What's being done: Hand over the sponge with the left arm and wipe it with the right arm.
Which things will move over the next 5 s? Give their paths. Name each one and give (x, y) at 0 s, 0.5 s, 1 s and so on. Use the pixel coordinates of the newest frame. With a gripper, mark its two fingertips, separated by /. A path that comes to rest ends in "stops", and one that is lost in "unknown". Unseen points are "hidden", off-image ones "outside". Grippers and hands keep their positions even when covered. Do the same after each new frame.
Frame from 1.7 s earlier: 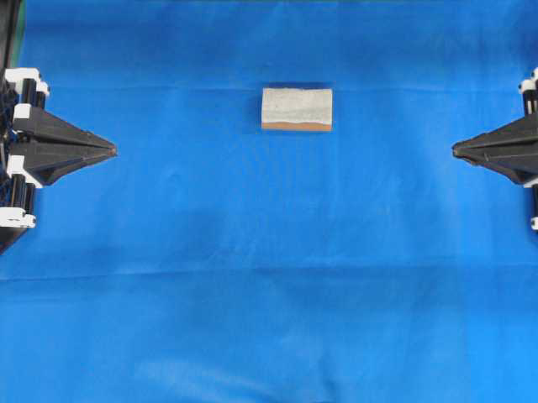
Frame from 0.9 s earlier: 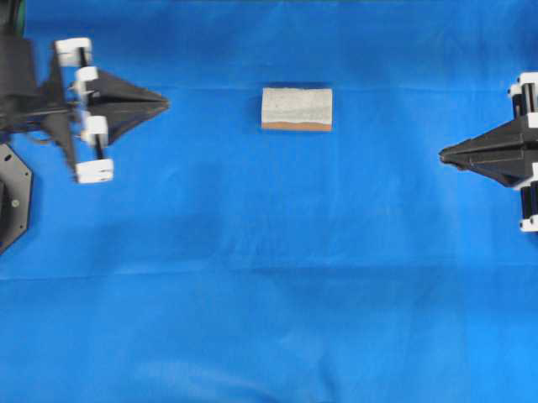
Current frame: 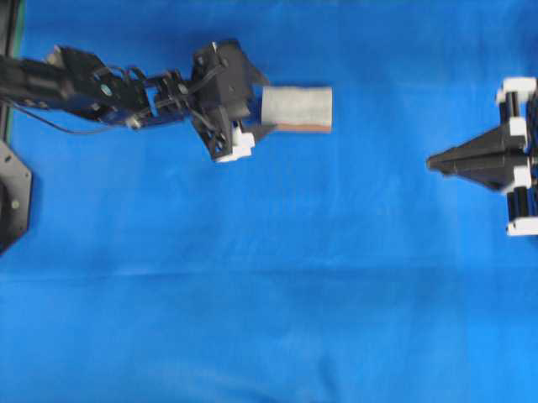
grey and orange sponge: (297, 109) (296, 110) (295, 111) (289, 140) (285, 185) (285, 185) (285, 185) (284, 185) (282, 186) stops
robot's left gripper: (270, 77)/(280, 130) (280, 80)/(289, 131) (278, 99)/(282, 120) (279, 124)/(283, 146) (268, 173)/(272, 197) (268, 172)/(272, 196) (268, 172)/(272, 196) (268, 172)/(271, 196) (268, 174)/(271, 194) (268, 174)/(271, 195) (270, 170)/(273, 196)
robot's right gripper: (436, 172)/(434, 153) (432, 174)/(430, 155) (430, 175)/(429, 156) (423, 165)/(422, 147) (410, 162)/(410, 145) (367, 195)/(365, 169) (307, 210)/(307, 148) (304, 213)/(303, 152) (296, 218)/(296, 160) (294, 207)/(294, 172) (298, 202)/(297, 177)

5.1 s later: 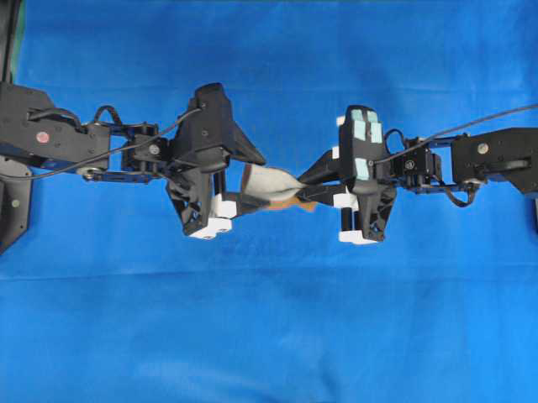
grey and orange sponge: (280, 187) (287, 195) (291, 206) (296, 157) (297, 133) (292, 183) (291, 233) (298, 162) (295, 151) (291, 202) (292, 201)
robot's left gripper: (268, 160)/(273, 206) (227, 148)/(229, 207) (214, 144)/(215, 204) stops
robot's right gripper: (298, 202)/(298, 177) (305, 205)/(304, 180) (308, 217)/(308, 195) (311, 176)/(313, 155) (317, 132)/(321, 111) (313, 223)/(313, 201) (315, 262)/(313, 239) (318, 148)/(322, 127) (316, 156)/(319, 135) (317, 263)/(315, 241) (312, 213)/(313, 191)

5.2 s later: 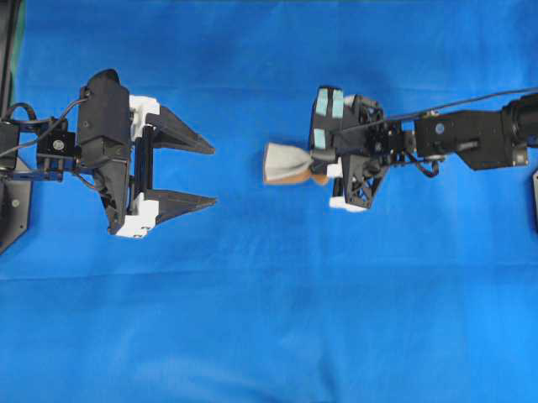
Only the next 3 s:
robot's left gripper: (214, 146)/(215, 205) (214, 146)/(215, 205) (214, 145)/(215, 205) (214, 146)/(215, 205) (214, 145)/(215, 205) (212, 145)/(213, 204) (143, 132)/(139, 198)
robot's right gripper: (314, 171)/(316, 150) (312, 174)/(314, 153) (311, 185)/(315, 147) (309, 187)/(314, 135) (327, 177)/(333, 117) (331, 179)/(336, 118) (420, 166)/(426, 99)

